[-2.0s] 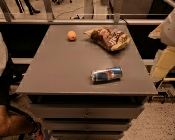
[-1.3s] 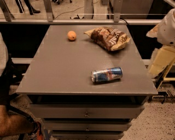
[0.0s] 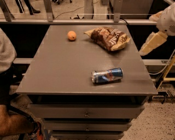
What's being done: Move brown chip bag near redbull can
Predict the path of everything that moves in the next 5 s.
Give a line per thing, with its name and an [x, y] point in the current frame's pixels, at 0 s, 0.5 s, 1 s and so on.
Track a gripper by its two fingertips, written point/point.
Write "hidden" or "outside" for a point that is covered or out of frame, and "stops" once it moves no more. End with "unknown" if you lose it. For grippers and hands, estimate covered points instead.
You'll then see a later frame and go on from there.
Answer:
brown chip bag: [109, 38] [109, 38] [109, 38] [109, 38] [109, 38] [108, 38] [107, 39] [106, 38] [103, 38] [101, 37] [98, 36]
robot gripper: [141, 54]/[150, 18] [135, 43]/[146, 11] [128, 42]/[139, 15] [123, 44]/[133, 20] [118, 45]/[128, 24] [113, 48]/[122, 28] [112, 48]/[118, 33] [111, 47]/[115, 37] [109, 44]/[113, 36] [108, 40]/[112, 32] [107, 36]/[111, 28]

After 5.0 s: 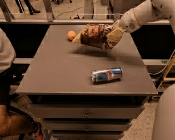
brown chip bag: [98, 36] [97, 42] [98, 45] [100, 48] [102, 49] [103, 51] [105, 52] [105, 52] [103, 54] [102, 55] [102, 55]
robot gripper: [107, 36]/[111, 28] [107, 42]/[110, 34] [107, 45]/[110, 37] [109, 47]/[112, 38] [111, 48]/[114, 40] [113, 50]/[116, 41] [115, 51]/[118, 43] [114, 52]/[117, 43] [112, 54]/[115, 43] [112, 57]/[112, 42] [115, 60]/[113, 39]

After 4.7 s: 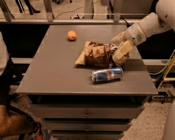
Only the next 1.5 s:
robot gripper: [114, 59]/[111, 40] [116, 60]/[114, 38] [122, 59]/[123, 34] [128, 58]/[131, 31]

